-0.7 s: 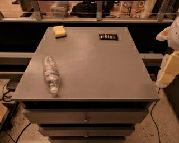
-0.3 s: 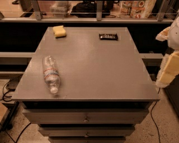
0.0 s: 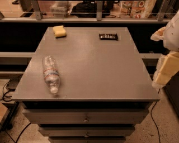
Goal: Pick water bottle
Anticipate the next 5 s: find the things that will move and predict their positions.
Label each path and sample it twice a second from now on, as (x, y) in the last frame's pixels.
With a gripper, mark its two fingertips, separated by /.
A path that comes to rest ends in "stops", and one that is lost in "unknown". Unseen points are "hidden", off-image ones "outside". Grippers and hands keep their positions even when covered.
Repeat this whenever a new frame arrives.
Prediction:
robot gripper: (156, 86)/(152, 38) (136, 90)/(126, 41) (108, 95)/(96, 43) (91, 95)/(78, 42) (81, 96)/(71, 41) (72, 94)/(68, 40) (61, 89)/(65, 40) (54, 87)/(65, 44) (52, 88)/(66, 51) (50, 90)/(66, 56) (48, 90)/(65, 60)

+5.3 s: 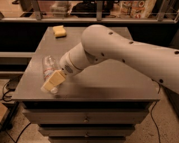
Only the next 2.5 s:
clear plastic water bottle: (51, 73) (51, 73) (51, 73) (48, 69) (46, 68) (46, 55)
robot gripper: (44, 90)/(61, 59) (41, 89)/(57, 61) (43, 87)/(56, 64) (49, 82)/(54, 68) (49, 81)/(53, 70) (53, 70)/(57, 59)

